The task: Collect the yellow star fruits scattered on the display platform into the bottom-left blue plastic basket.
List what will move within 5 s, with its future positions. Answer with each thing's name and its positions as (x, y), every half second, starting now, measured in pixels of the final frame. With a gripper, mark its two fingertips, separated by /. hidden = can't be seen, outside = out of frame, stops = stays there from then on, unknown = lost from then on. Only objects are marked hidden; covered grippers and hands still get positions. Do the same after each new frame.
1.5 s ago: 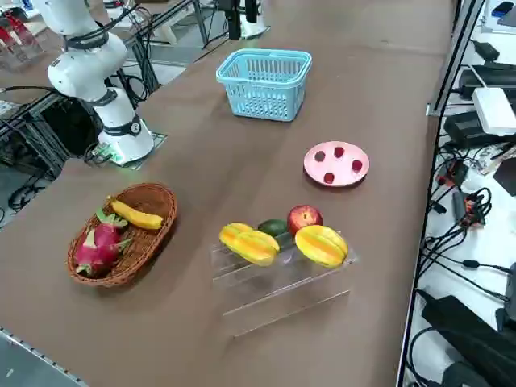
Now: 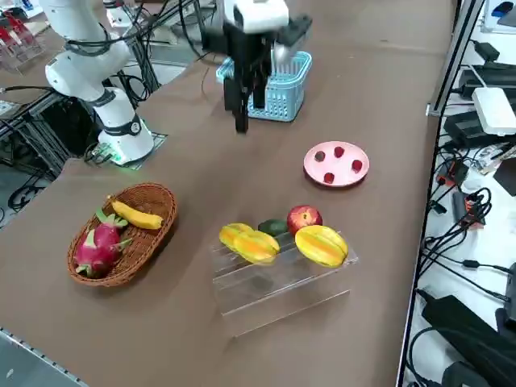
gripper: (242, 131)/(260, 109) (251, 197)/(267, 169) (274, 223)/(289, 192) (295, 238)/(307, 207) (304, 247)/(316, 215) (301, 255)/(316, 220) (304, 258)/(319, 223) (309, 256)/(324, 221) (311, 255)/(326, 221) (313, 255)/(326, 225) (322, 244)/(324, 238)

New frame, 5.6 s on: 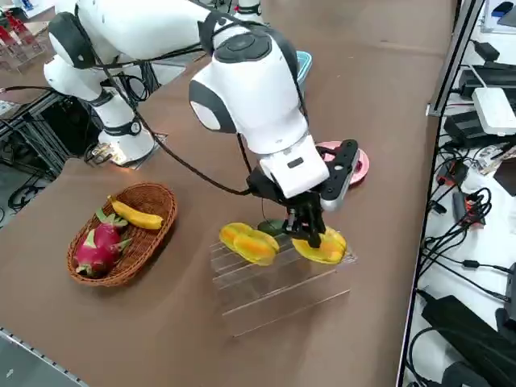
large yellow star fruit: (319, 244) (306, 193) (295, 134) (286, 76) (277, 85) (268, 94) (260, 96) (254, 94) stops
gripper: (316, 242)/(319, 235) (298, 206)/(301, 200) (297, 123)/(301, 118) (287, 58)/(291, 55) (279, 41)/(283, 39) (263, 57)/(270, 54) (256, 55)/(277, 46) (252, 71)/(276, 57) (219, 137)/(246, 116) (230, 217)/(251, 191) (230, 243)/(250, 214)

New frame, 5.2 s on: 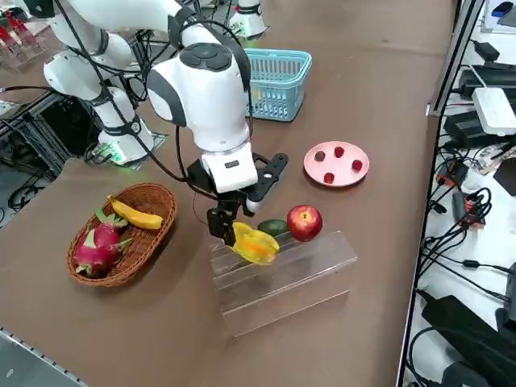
yellow star fruit: (256, 248) (256, 248) (256, 248) (256, 248) (256, 248) (257, 232) (259, 202) (260, 172) (273, 99) (277, 62) (272, 63)
gripper: (230, 244)/(250, 215) (240, 251)/(260, 222) (251, 256)/(270, 227) (258, 257)/(276, 228) (259, 255)/(274, 229) (257, 244)/(263, 235) (261, 234)/(264, 228) (263, 172)/(266, 167) (278, 82)/(282, 80) (282, 47)/(285, 45) (270, 52)/(277, 49)

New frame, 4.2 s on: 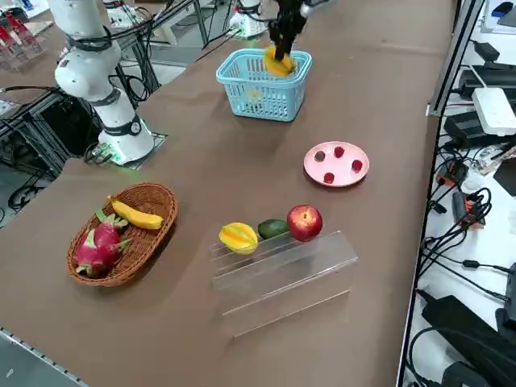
yellow star fruit: (279, 62) (275, 63) (274, 71) (277, 86) (279, 94) stops
gripper: (281, 59)/(284, 57) (280, 47)/(283, 45) (260, 54)/(275, 47) (256, 71)/(279, 62) (233, 136)/(256, 121) (223, 193)/(246, 171) (232, 214)/(254, 191) (229, 217)/(251, 193) (216, 227)/(240, 204) (210, 236)/(235, 213) (217, 241)/(241, 219)

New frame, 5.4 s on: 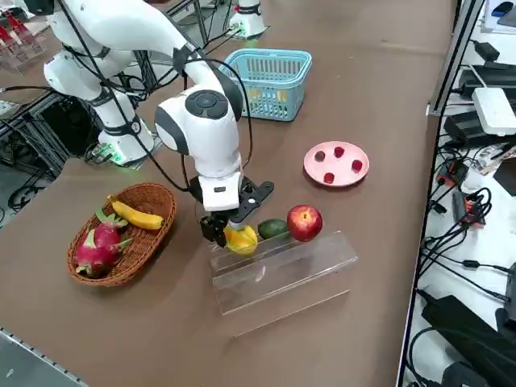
yellow star fruit: (238, 238) (236, 231) (234, 224) (239, 178) (250, 102) (263, 35) (254, 54) (255, 70) (259, 84) (263, 99) (264, 102)
gripper: (221, 245)/(243, 223) (231, 240)/(237, 233) (232, 236)/(237, 230) (234, 182)/(240, 177) (252, 74)/(258, 71) (262, 29)/(267, 27) (255, 49)/(259, 47) (249, 58)/(257, 55) (256, 42)/(279, 33) (245, 26)/(269, 16) (215, 32)/(236, 17)

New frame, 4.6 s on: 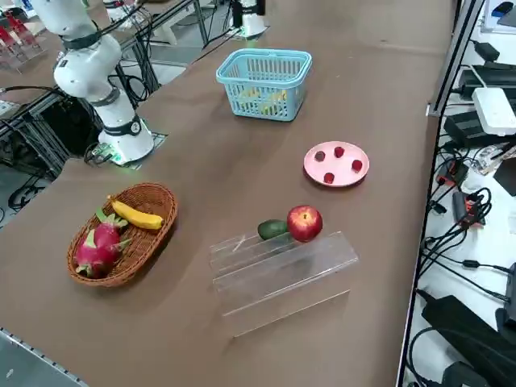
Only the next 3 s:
gripper: (237, 27)/(261, 15) (210, 32)/(230, 17) (208, 24)/(226, 9) (231, 31)/(246, 15) (237, 30)/(251, 15) (246, 22)/(259, 8) (244, 22)/(258, 8)

